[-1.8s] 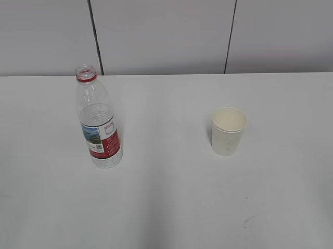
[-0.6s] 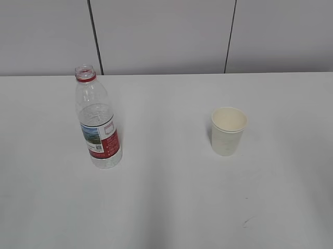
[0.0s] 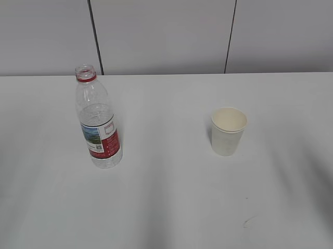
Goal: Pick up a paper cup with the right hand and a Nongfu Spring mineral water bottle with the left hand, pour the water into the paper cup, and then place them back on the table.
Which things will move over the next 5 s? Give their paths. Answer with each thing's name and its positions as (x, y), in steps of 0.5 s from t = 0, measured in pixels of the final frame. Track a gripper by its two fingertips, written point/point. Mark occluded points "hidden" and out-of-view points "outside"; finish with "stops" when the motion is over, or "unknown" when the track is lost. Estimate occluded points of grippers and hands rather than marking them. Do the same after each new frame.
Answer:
robot's left gripper: outside outside outside outside/(0, 121) (36, 123)/(50, 128) (59, 139)/(72, 146) (59, 150)/(86, 162) (74, 144)/(99, 154) (98, 127)/(121, 135) (103, 129)/(125, 138) (103, 129)/(126, 139)
robot's right gripper: outside (327, 105)/outside (312, 103)/outside (293, 111)/(324, 108) (278, 116)/(307, 112) (277, 150)/(305, 145) (277, 155)/(304, 151) (277, 156)/(305, 151) (269, 161)/(297, 154) (252, 162)/(277, 156) (237, 147)/(260, 141)

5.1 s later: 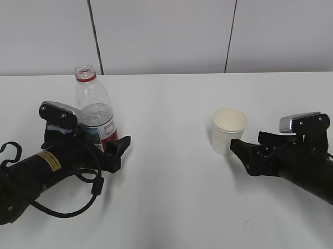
clear water bottle with red label: (99, 121) (99, 121) (99, 121) (99, 121) (99, 122) (101, 122) (103, 122) (105, 114) (107, 107) (106, 108) (105, 107)
white paper cup: (228, 131) (228, 130) (227, 129) (221, 127) (214, 129) (205, 138) (188, 148) (170, 152) (160, 154) (159, 157) (160, 157)
robot's left gripper: (103, 129)/(126, 139) (103, 129)/(126, 139) (104, 130)/(126, 139) (106, 130)/(128, 140) (107, 131)/(128, 140) (108, 131)/(124, 138) (110, 131)/(124, 139) (108, 111)/(122, 123) (107, 103)/(118, 119) (100, 97)/(109, 114) (93, 91)/(102, 109)
robot's right gripper: (235, 145)/(258, 139) (224, 143)/(246, 136) (213, 139)/(232, 131) (203, 136)/(221, 127) (202, 135)/(218, 128) (192, 147)/(205, 137) (178, 166)/(188, 152) (153, 163)/(161, 145) (147, 169)/(155, 151) (147, 172)/(155, 153) (148, 173)/(156, 154)

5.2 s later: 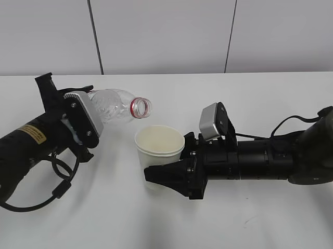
clear water bottle with red label: (104, 107) (105, 107) (105, 107) (107, 108) (109, 108) (111, 108) (111, 108) (111, 108) (110, 105) (110, 102) (109, 101)
white paper cup: (160, 157) (160, 157) (160, 157) (160, 160) (160, 162) (160, 164) (160, 166) stops
robot's left gripper: (94, 91)/(102, 109) (94, 91)/(102, 109) (94, 91)/(102, 109) (97, 91)/(102, 108) (99, 91)/(103, 108) (102, 85)/(105, 102) (103, 85)/(105, 101) (102, 84)/(105, 101) (100, 77)/(103, 94) (98, 76)/(101, 93) (98, 76)/(101, 93)
robot's right gripper: (148, 173)/(156, 154) (148, 173)/(156, 154) (148, 173)/(156, 154) (148, 177)/(156, 157) (150, 181)/(158, 161) (150, 181)/(158, 161) (150, 183)/(158, 163) stops

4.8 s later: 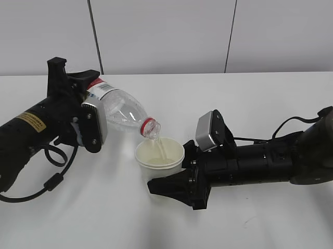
clear water bottle with red label: (109, 101) (109, 101) (109, 101) (109, 101) (109, 100) (108, 99) (105, 94) (100, 87) (94, 81) (88, 76) (90, 83)
white paper cup: (160, 168) (160, 168) (160, 168) (160, 168) (160, 168) (161, 165) (162, 156) (167, 144) (176, 131) (185, 119) (198, 112)
robot's left gripper: (98, 76)/(101, 93) (98, 76)/(101, 93) (98, 76)/(101, 93) (98, 76)/(101, 93) (98, 76)/(101, 92) (97, 76)/(100, 91) (95, 76)/(101, 91) (92, 77)/(104, 90) (91, 80)/(105, 86) (92, 81)/(106, 86) (97, 100)/(110, 106)
robot's right gripper: (151, 186)/(158, 165) (151, 186)/(158, 165) (151, 186)/(158, 165) (151, 186)/(158, 165) (151, 186)/(158, 165) (151, 184)/(158, 163) (151, 173)/(160, 153) (153, 159)/(164, 141) (157, 142)/(170, 128) (169, 122)/(185, 113) (183, 117)/(201, 109)

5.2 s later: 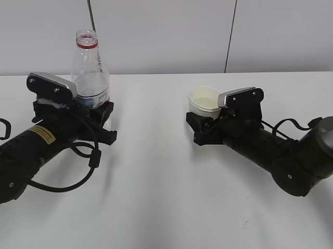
clear water bottle with red label: (93, 88) (103, 83) (104, 86) (105, 87) (105, 87) (105, 87) (105, 87) (102, 90) (101, 94) (100, 98) (100, 98)
white paper cup: (204, 110) (210, 114) (220, 114) (222, 119) stops
robot's left gripper: (98, 99)/(111, 104) (109, 94)/(121, 99) (110, 99)/(123, 102) (110, 99)/(122, 103) (110, 99)/(122, 103) (110, 99)/(122, 103) (110, 99)/(122, 103) (107, 102)/(120, 105) (108, 109)/(120, 112) (101, 106)/(124, 111) (84, 93)/(110, 98)
robot's right gripper: (190, 117)/(209, 112) (195, 120)/(214, 115) (206, 118)/(226, 115) (207, 124)/(227, 122) (206, 125)/(228, 122) (208, 130)/(232, 127) (213, 138)/(237, 135) (227, 131)/(253, 127) (235, 124)/(262, 120) (235, 124)/(262, 120) (236, 114)/(263, 109)

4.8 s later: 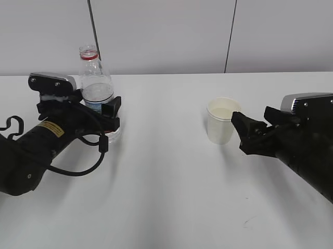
robot's left gripper: (92, 94)/(117, 100) (73, 78)/(101, 84) (47, 52)/(79, 57) (50, 6)/(83, 8) outside outside outside outside outside outside outside
robot's right gripper: (236, 118)/(263, 114) (238, 105)/(266, 100) (237, 74)/(267, 70) (237, 30)/(268, 28) outside (264, 17)/(301, 14) (279, 18)/(316, 18) (332, 68)/outside outside outside outside

